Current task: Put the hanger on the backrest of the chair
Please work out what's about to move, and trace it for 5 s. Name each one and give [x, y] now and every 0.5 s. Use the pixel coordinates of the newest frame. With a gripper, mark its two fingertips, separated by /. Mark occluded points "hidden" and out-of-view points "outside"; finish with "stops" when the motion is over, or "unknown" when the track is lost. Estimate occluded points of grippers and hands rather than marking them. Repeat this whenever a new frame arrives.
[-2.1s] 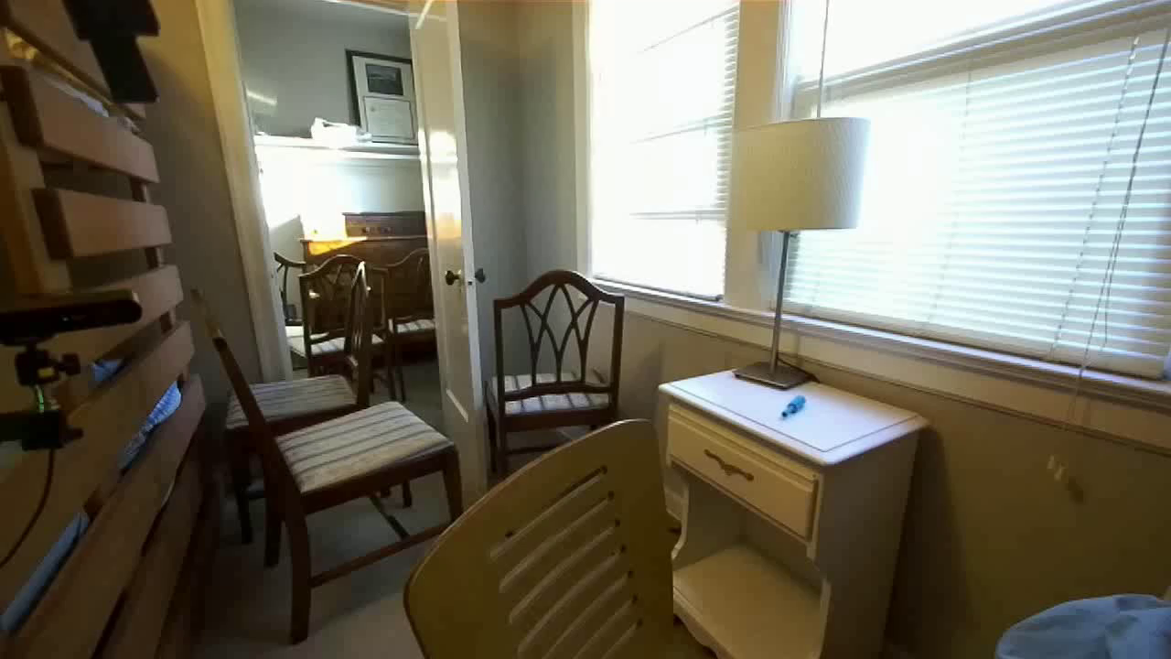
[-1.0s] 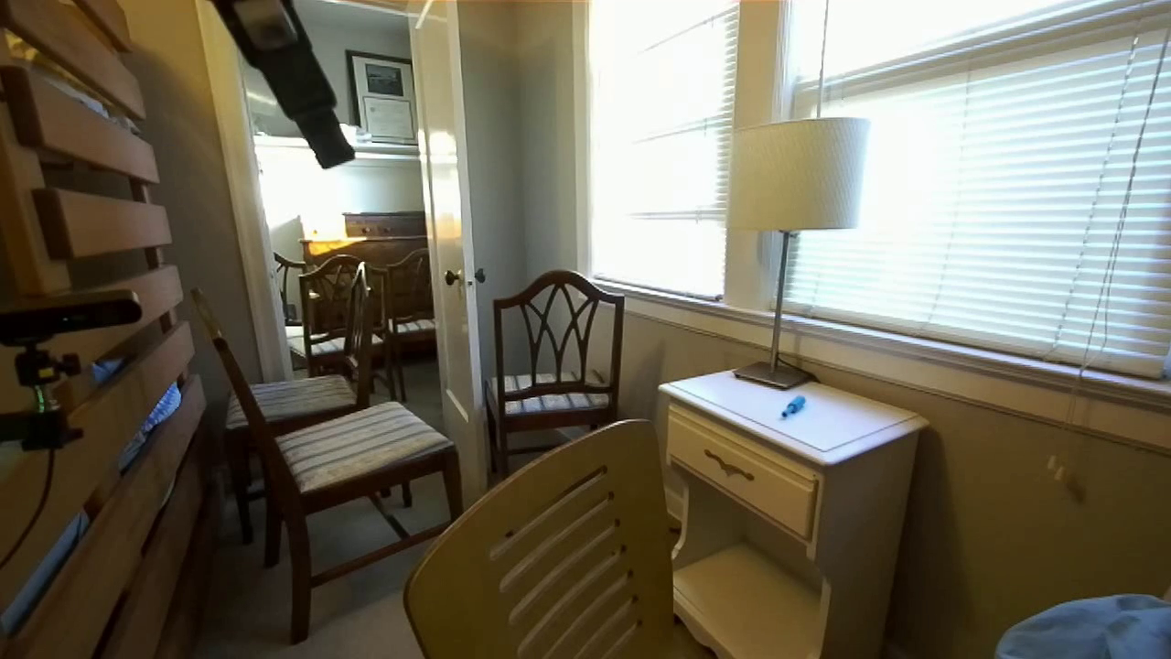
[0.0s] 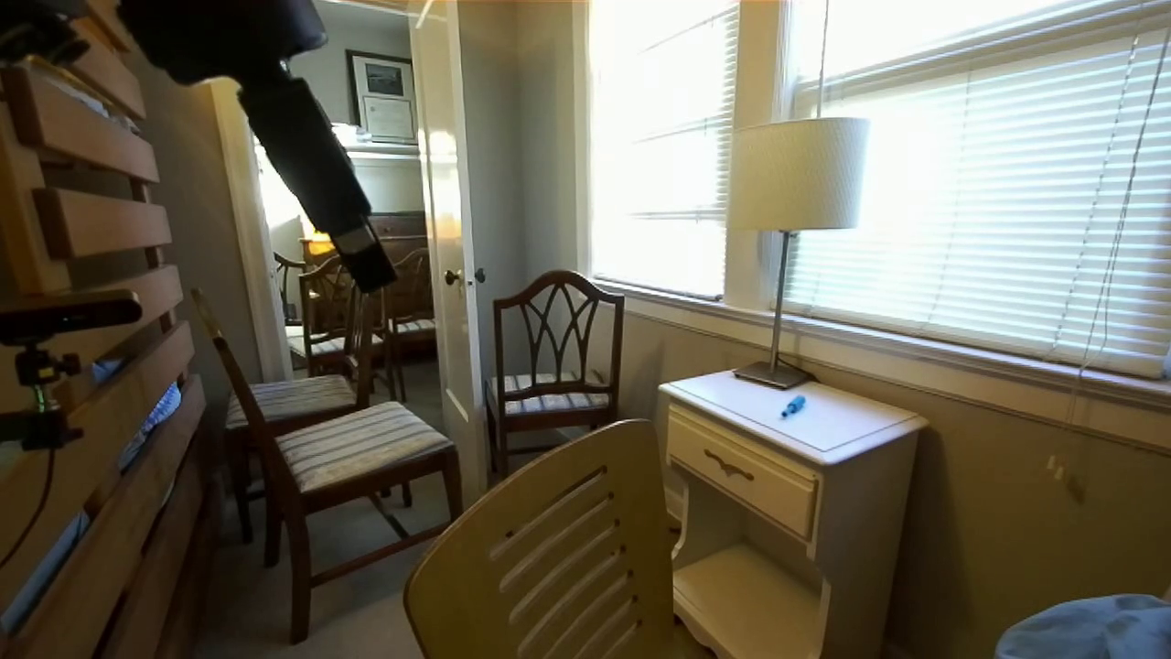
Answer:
gripper: [380, 284]/[359, 246] [375, 489]/[391, 391] outside/[422, 542] outside outside outside outside outside outside outside outside

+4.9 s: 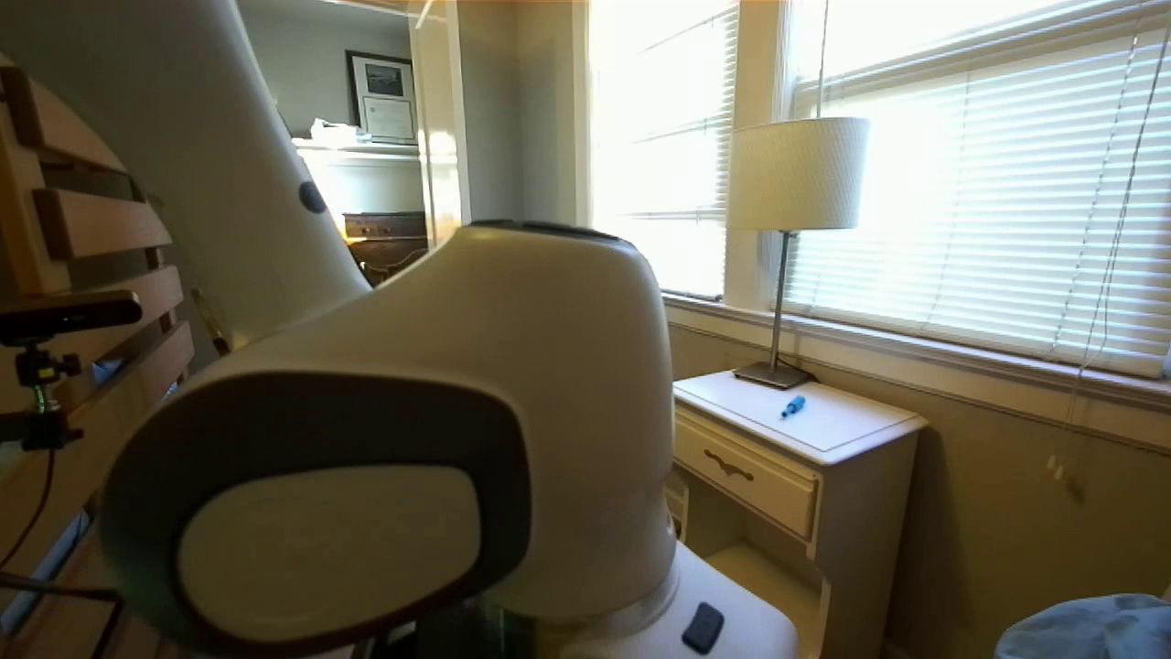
white plastic hanger: hidden [698, 657] [626, 652] [658, 654] [691, 657] [682, 647] [662, 626] [635, 611] [619, 604] [605, 599] [599, 619]

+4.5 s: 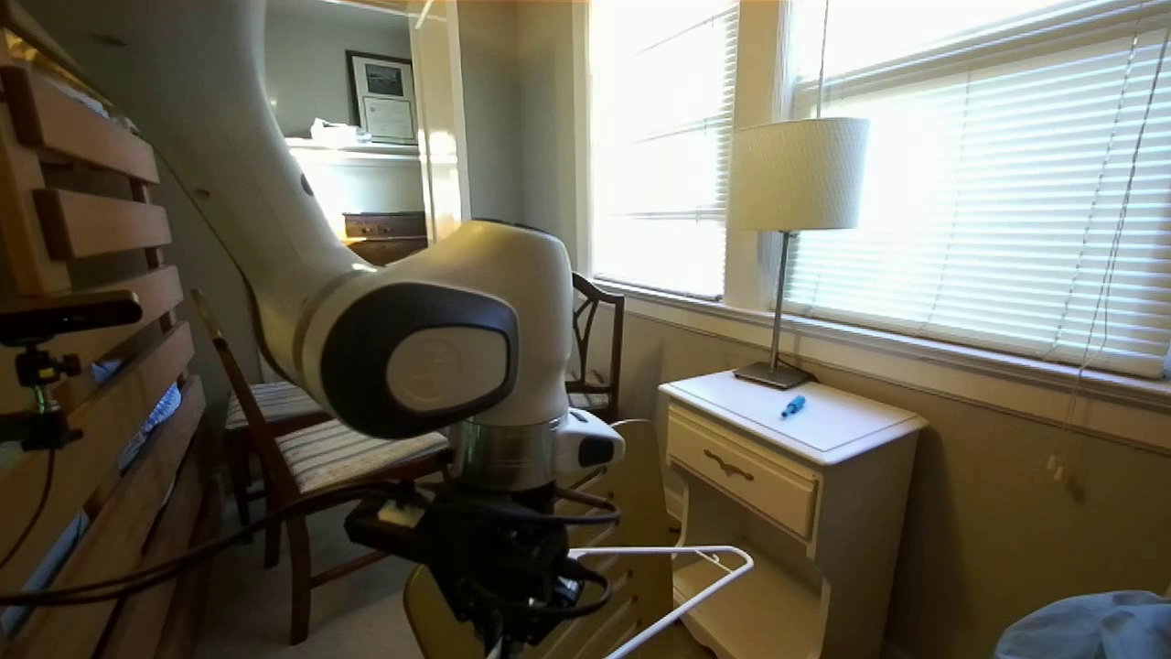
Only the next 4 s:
white plastic hanger: [604, 599] [599, 620] [593, 641] [581, 647] stops
gripper: outside outside outside outside [615, 650]/[528, 606] [593, 594]/[517, 549] [517, 609]/[458, 544] [470, 614]/[417, 544] [447, 611]/[397, 539]

